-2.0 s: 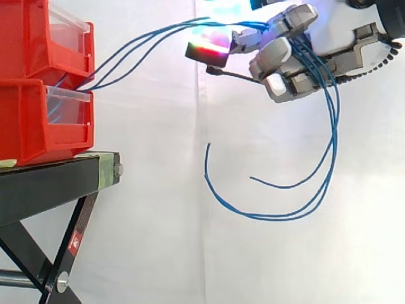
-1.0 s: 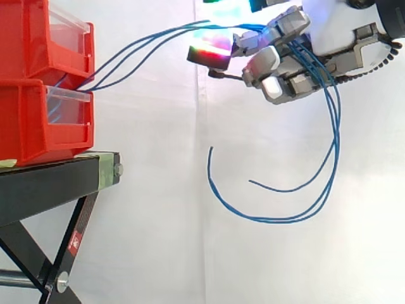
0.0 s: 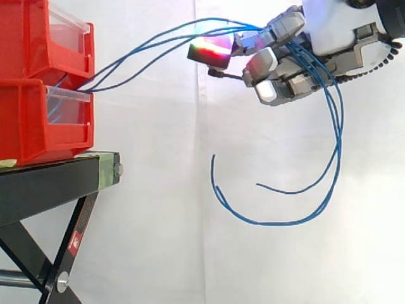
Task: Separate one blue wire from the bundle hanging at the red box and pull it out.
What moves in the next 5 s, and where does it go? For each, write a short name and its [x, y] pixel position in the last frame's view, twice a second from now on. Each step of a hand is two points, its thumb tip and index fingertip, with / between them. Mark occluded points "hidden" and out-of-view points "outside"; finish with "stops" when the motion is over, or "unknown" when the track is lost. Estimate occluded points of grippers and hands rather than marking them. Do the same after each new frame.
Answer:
blue wire: [277, 38] [277, 36] [277, 35] [277, 34] [277, 33] [276, 29] [277, 28] [279, 31] [280, 34] [268, 40] [278, 58]
blue wire: [301, 56] [301, 54] [302, 52] [302, 51] [303, 49] [305, 43] [305, 42] [304, 44] [302, 46] [293, 56] [244, 146]
blue wire: [315, 62] [315, 60] [315, 60] [316, 59] [316, 58] [319, 55] [319, 54] [318, 58] [316, 61] [308, 73] [258, 155]
five-fingered robot hand: [211, 0]/[208, 34] [211, 2]/[209, 34] [212, 7]/[210, 33] [212, 4]/[211, 32] [212, 5]/[213, 30] [213, 1]/[212, 21] [214, 0]/[211, 18] [212, 3]/[211, 21] [209, 6]/[208, 23] [207, 4]/[206, 22] [209, 14]/[210, 32]

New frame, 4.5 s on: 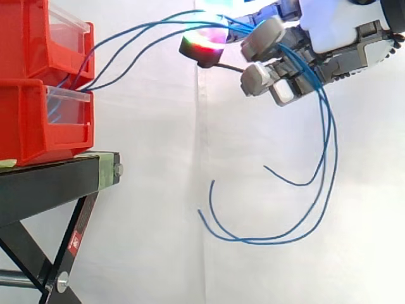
blue wire: [268, 40] [278, 58] [288, 76] [294, 101] [301, 130] [306, 156] [311, 179] [311, 201] [313, 205] [305, 191] [299, 174]
blue wire: [293, 56] [244, 146] [194, 235] [163, 255] [159, 257] [144, 255] [129, 255] [154, 257] [153, 257] [150, 257] [149, 257]
blue wire: [308, 73] [258, 155] [208, 238] [189, 256] [188, 256] stops
five-fingered robot hand: [207, 4]/[206, 22] [209, 14]/[210, 32] [212, 25]/[213, 43] [221, 54]/[222, 71] [239, 94]/[239, 109] [260, 129]/[259, 144] [280, 162]/[280, 176] [303, 193]/[303, 206] [306, 198]/[306, 212] [290, 180]/[287, 194] [278, 156]/[275, 170]

